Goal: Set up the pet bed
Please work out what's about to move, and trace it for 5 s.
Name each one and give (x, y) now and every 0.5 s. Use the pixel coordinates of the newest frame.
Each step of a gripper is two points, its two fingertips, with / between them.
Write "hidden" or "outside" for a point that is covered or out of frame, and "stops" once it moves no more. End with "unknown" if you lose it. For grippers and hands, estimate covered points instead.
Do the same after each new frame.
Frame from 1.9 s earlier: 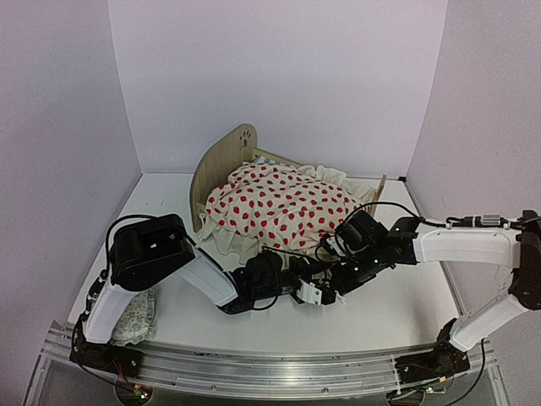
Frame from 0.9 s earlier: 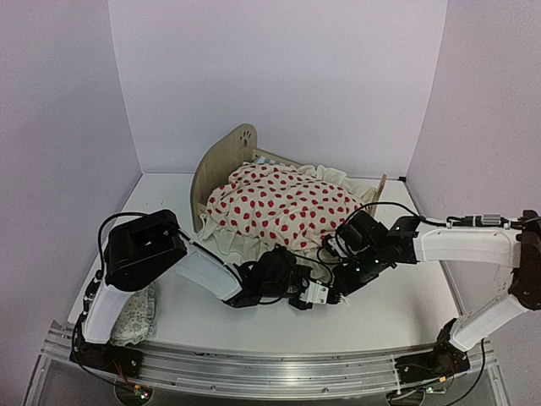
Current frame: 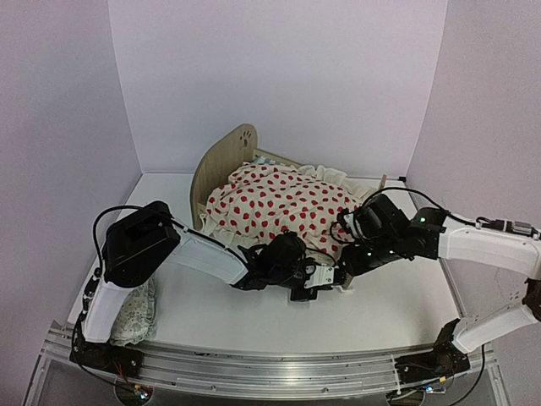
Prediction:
robot's left gripper: (330, 287)/(330, 287) (330, 274)/(330, 275) (331, 267)/(331, 267) (328, 274)/(328, 275) (327, 275)/(327, 275) (329, 273)/(329, 274) (332, 275)/(331, 275) (326, 277)/(326, 278) stops
robot's right gripper: (339, 265)/(347, 262) (354, 287)/(360, 287) (343, 280)/(349, 281) (341, 275)/(348, 276) (331, 279)/(342, 278) (334, 281)/(346, 276) (345, 280)/(355, 272) (339, 261)/(346, 254) (332, 262)/(336, 257) stops

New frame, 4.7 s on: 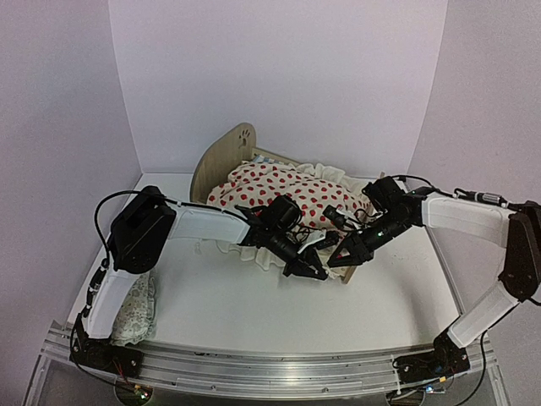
robot's left gripper: (325, 277)/(325, 277) (324, 276)/(324, 276) (322, 274)/(322, 274) (323, 275)/(323, 275) (323, 278)/(323, 278) (322, 280)/(322, 281) (311, 275)/(311, 275) (318, 279)/(318, 279) stops
robot's right gripper: (329, 264)/(331, 259) (330, 262)/(333, 256) (329, 258)/(331, 251) (328, 265)/(330, 258) (326, 268)/(327, 262) (324, 271)/(326, 263) (319, 274)/(323, 268) (317, 268)/(322, 264) (318, 269)/(320, 266) (319, 272)/(320, 270) (320, 272)/(320, 271)

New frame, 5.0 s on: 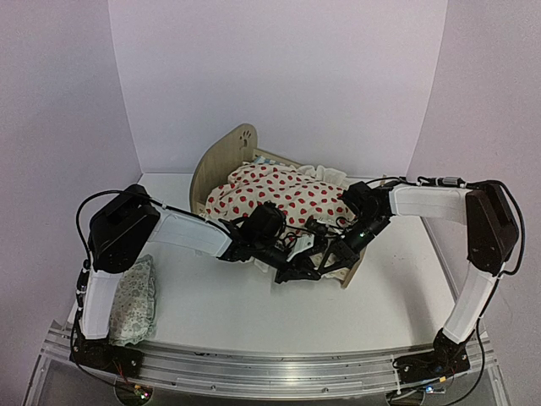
robot's left gripper: (319, 275)/(319, 277) (315, 259)/(315, 281) (294, 243)/(298, 267) (307, 279)/(311, 292) (313, 271)/(318, 284) (316, 272)/(320, 280) (319, 274)/(319, 274) (319, 275)/(319, 275) (319, 282)/(319, 283) (317, 286)/(317, 287) (313, 292)/(313, 293)
robot's right gripper: (320, 272)/(320, 271) (320, 272)/(320, 272) (318, 272)/(318, 272) (318, 269)/(318, 269) (318, 269)/(318, 269) (318, 269)/(318, 269) (318, 269)/(320, 268) (326, 236)/(340, 234) (358, 259)/(371, 264) (343, 273)/(351, 276) (335, 276)/(341, 278)

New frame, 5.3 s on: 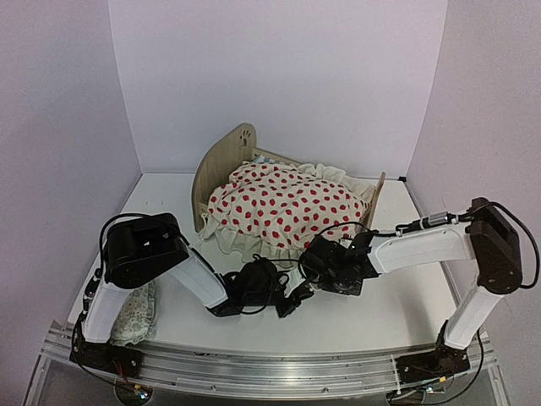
robot's left gripper: (311, 293)/(311, 294) (311, 294)/(311, 294) (311, 294)/(312, 294) (314, 293)/(314, 293) (315, 292)/(315, 292) (315, 292)/(315, 292) (317, 291)/(317, 291) (321, 290)/(321, 290) (321, 290)/(321, 291) (322, 290)/(322, 290) (327, 286)/(327, 287)
robot's right gripper: (334, 280)/(339, 281) (333, 275)/(341, 276) (327, 271)/(335, 272) (330, 272)/(337, 273) (329, 271)/(333, 272) (329, 265)/(334, 266) (332, 267)/(335, 267) (338, 274)/(343, 275) (333, 273)/(339, 274) (329, 273)/(340, 274) (336, 270)/(341, 271)

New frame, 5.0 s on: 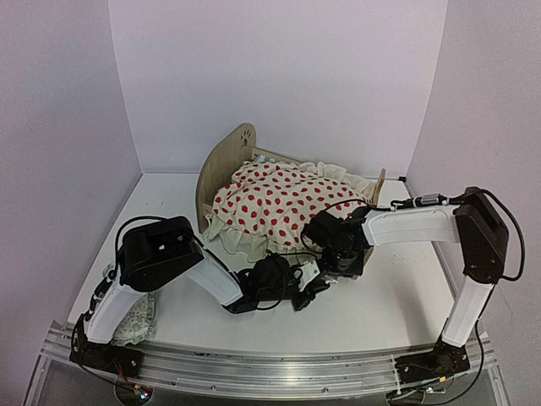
robot's left gripper: (327, 286)/(327, 286) (324, 288)/(324, 288) (325, 289)/(325, 289) (326, 289)/(326, 290) (326, 289)/(326, 290) (326, 290)/(326, 290) (328, 288)/(328, 288) (328, 288)/(328, 288) (331, 288)/(331, 288) (344, 287)/(344, 288) (343, 285)/(343, 285)
robot's right gripper: (336, 270)/(341, 271) (332, 271)/(337, 272) (335, 272)/(340, 272) (341, 275)/(346, 275) (341, 273)/(342, 273) (340, 274)/(340, 274) (345, 267)/(345, 267) (351, 256)/(352, 256) (353, 235)/(353, 235) (364, 226)/(364, 226) (363, 220)/(363, 220)

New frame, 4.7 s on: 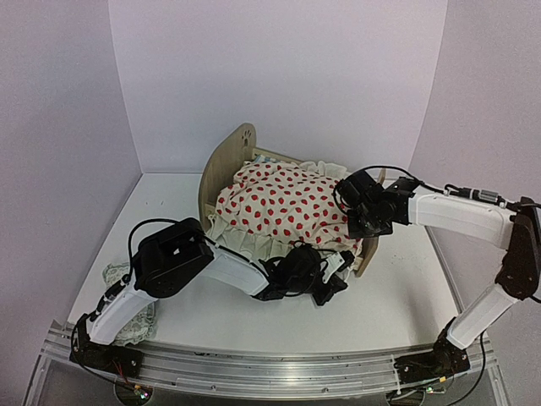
wooden pet bed frame: (288, 208) (288, 208) (288, 208) (288, 208) (288, 208) (288, 208) (288, 208) (281, 211) (268, 214) (256, 215) (244, 216)
strawberry-print ruffled cushion: (292, 212) (292, 212) (292, 212) (292, 212) (292, 212) (292, 212) (292, 212) (283, 216) (268, 219) (253, 219) (238, 219)
robot's left gripper: (344, 287)/(344, 287) (342, 284)/(342, 284) (332, 287)/(332, 287) (327, 286)/(331, 291) (312, 277)/(328, 295) (278, 237)/(306, 264) (252, 226)/(283, 252) (213, 194)/(250, 208) (207, 190)/(242, 205) (205, 194)/(241, 206) (250, 247)/(273, 263)
robot's right gripper: (365, 226)/(365, 226) (363, 217)/(363, 217) (364, 218)/(364, 218) (361, 220)/(362, 220) (348, 205)/(369, 203) (391, 207)/(407, 211) (375, 225)/(392, 235) (367, 238)/(372, 242) (291, 262)/(301, 266) (275, 251)/(295, 257) (319, 206)/(335, 212)

